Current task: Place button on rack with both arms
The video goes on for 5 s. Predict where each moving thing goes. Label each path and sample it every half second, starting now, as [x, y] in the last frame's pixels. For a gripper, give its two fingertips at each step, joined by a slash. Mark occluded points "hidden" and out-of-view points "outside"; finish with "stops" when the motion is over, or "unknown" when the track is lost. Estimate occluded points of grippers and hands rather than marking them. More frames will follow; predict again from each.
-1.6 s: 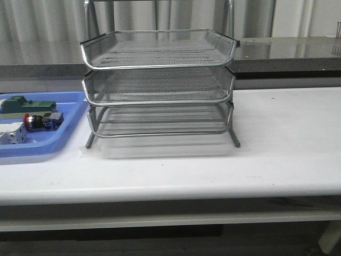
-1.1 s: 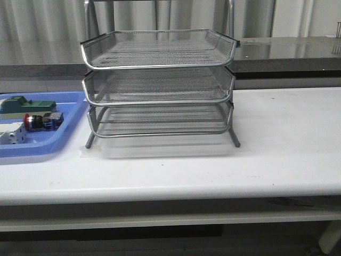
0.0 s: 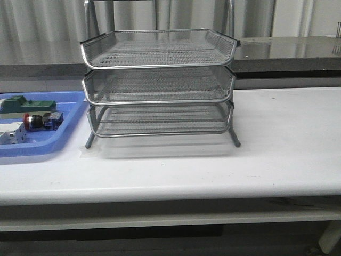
silver mesh sliding tray: [158, 85] [158, 85] [158, 85] [158, 85] [158, 85] [158, 85] [158, 85] [158, 85] [157, 88] [154, 93] [154, 99]
robot's right gripper: outside outside outside [297, 69]/[322, 88] [250, 75]/[265, 96] [228, 86]/[241, 107] [220, 82]/[232, 101] [208, 94]/[216, 106] [209, 95]/[213, 102] [205, 114]/[209, 122] [215, 141]/[220, 150]

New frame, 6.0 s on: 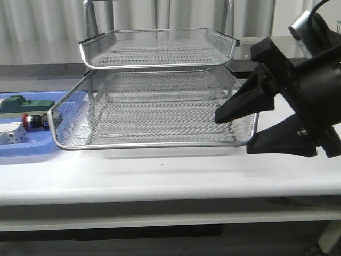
robot's right gripper: [222, 119]/[246, 145] [283, 133]/[318, 153] outside outside outside stops

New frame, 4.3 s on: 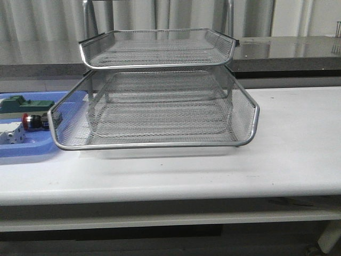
red push button switch: [42, 121] [42, 121] [42, 121] [42, 121] [42, 121] [42, 121] [42, 121] [42, 121] [41, 121] [37, 106] [28, 66]
robot's left gripper: outside outside outside outside [5, 66]/[25, 79] [29, 89]/[44, 102] [34, 105]/[47, 119] [38, 116]/[50, 131] [40, 118]/[49, 128] [39, 113]/[45, 120] [32, 75]/[40, 82]

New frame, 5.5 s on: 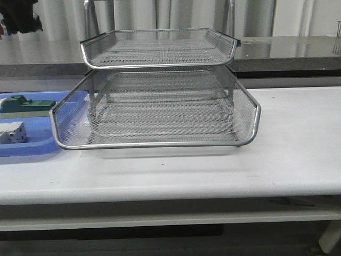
red push button switch: [18, 26] [13, 2] [107, 24] [130, 79] [141, 103] [143, 106] stops
robot's left gripper: [9, 21]/[20, 28] outside/[16, 3] [108, 21]/[117, 28] [140, 88]/[148, 96] [143, 97]/[152, 107] [142, 94]/[154, 106] [114, 20]/[130, 28] outside outside outside outside

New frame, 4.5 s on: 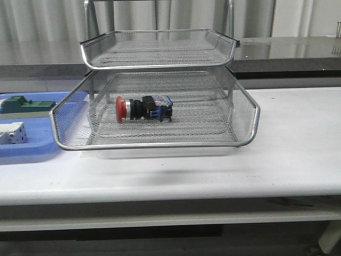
red push button switch: [144, 108] [144, 108] [144, 108] [144, 108] [144, 108] [144, 108] [144, 108] [144, 108] [147, 103] [150, 90] [150, 85]
silver mesh sliding tray: [156, 109] [156, 109] [156, 109] [156, 109] [156, 109] [156, 109] [156, 109] [156, 109] [157, 102] [158, 90] [158, 86]
robot's right gripper: outside outside outside outside outside outside [241, 145]/[241, 145] [203, 185]/[203, 185] [182, 162]/[182, 162] [170, 134]/[170, 134] [178, 123]/[178, 123]

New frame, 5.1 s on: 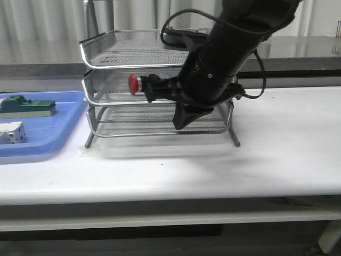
robot's right gripper: [178, 123]/[178, 123] [188, 111]/[188, 111] [263, 69]/[263, 69] outside outside outside outside outside outside outside outside

